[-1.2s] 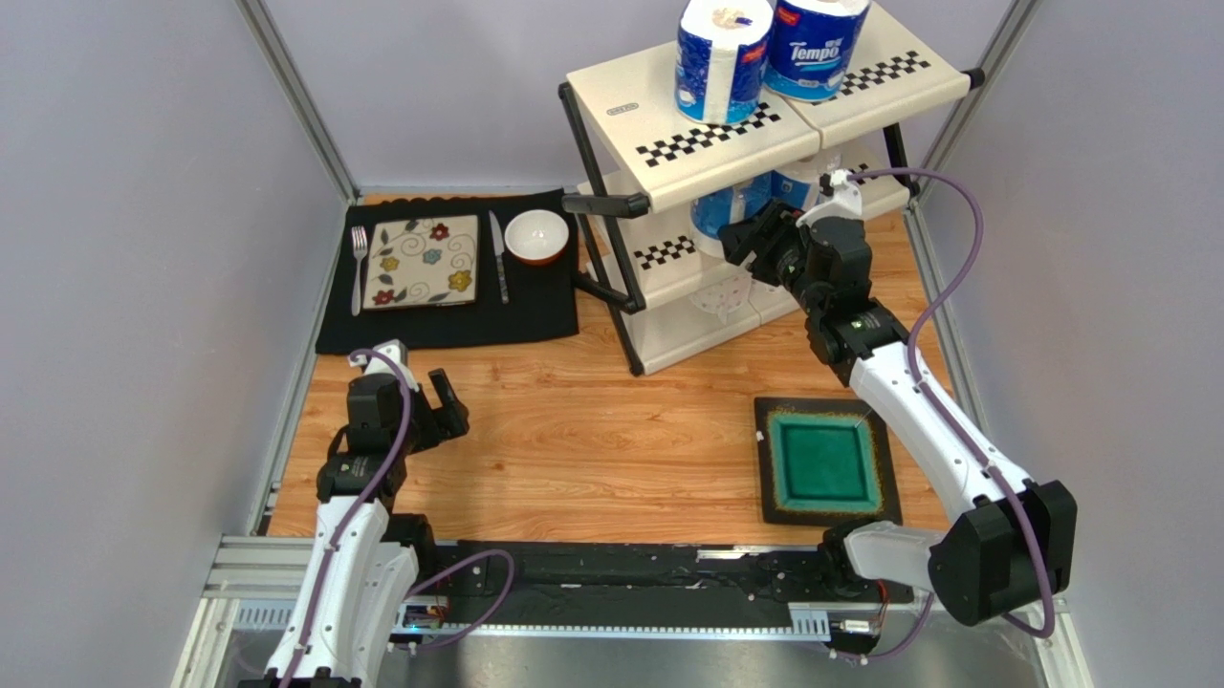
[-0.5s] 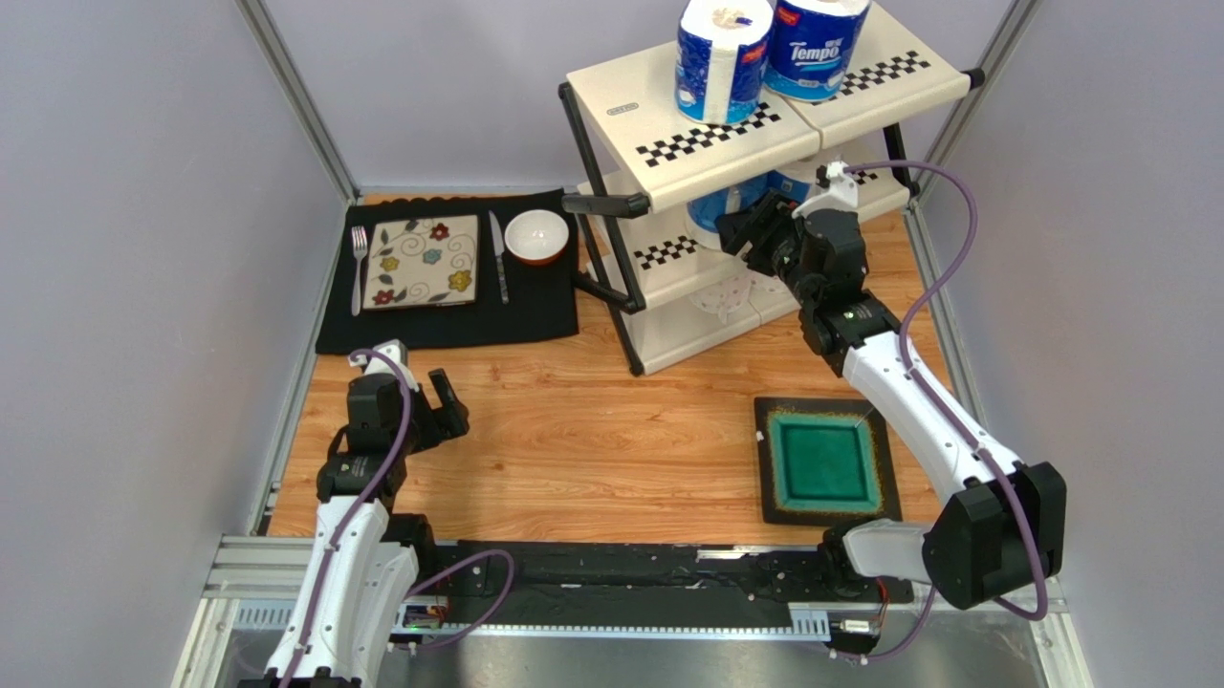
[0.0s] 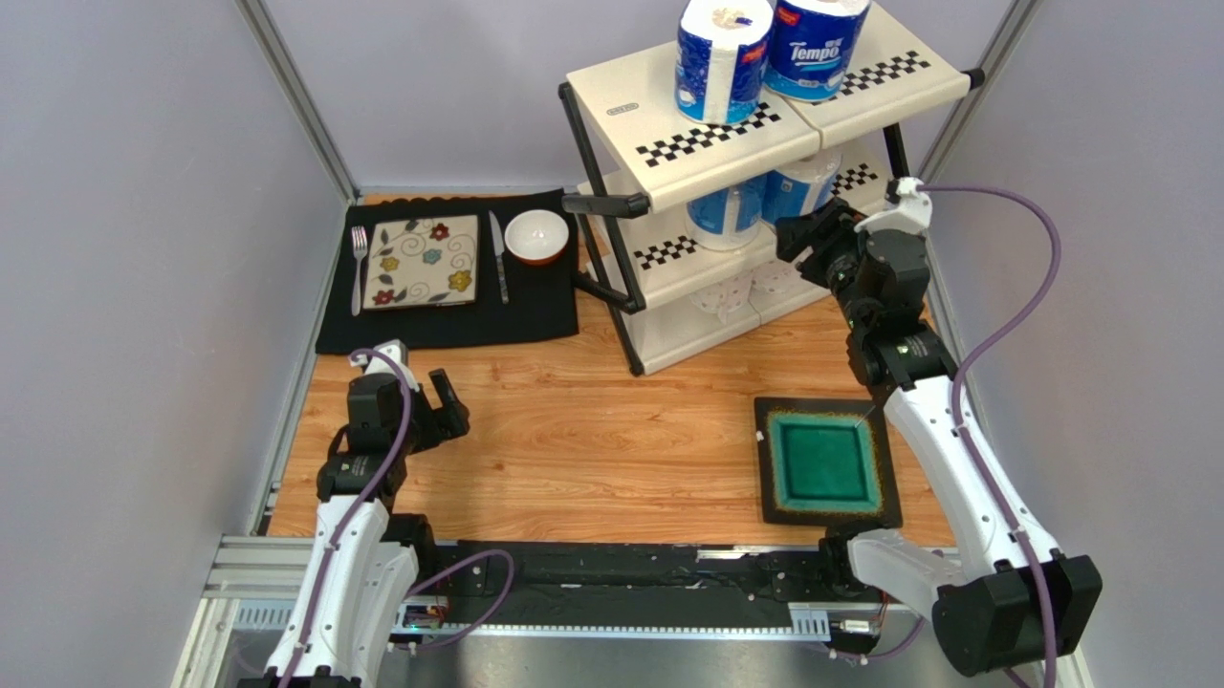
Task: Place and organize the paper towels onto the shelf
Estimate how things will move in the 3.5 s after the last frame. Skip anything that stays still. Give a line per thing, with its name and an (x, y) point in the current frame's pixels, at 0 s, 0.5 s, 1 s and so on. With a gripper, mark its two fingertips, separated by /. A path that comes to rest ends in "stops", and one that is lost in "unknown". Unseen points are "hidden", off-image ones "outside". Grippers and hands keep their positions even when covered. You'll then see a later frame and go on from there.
robot's right gripper: (780, 221)/(812, 237) (802, 217)/(831, 238) (798, 200)/(827, 221) (795, 199)/(823, 219) (780, 212)/(804, 232) (743, 210)/(767, 228) (743, 209)/(767, 226) (772, 264)/(814, 290)

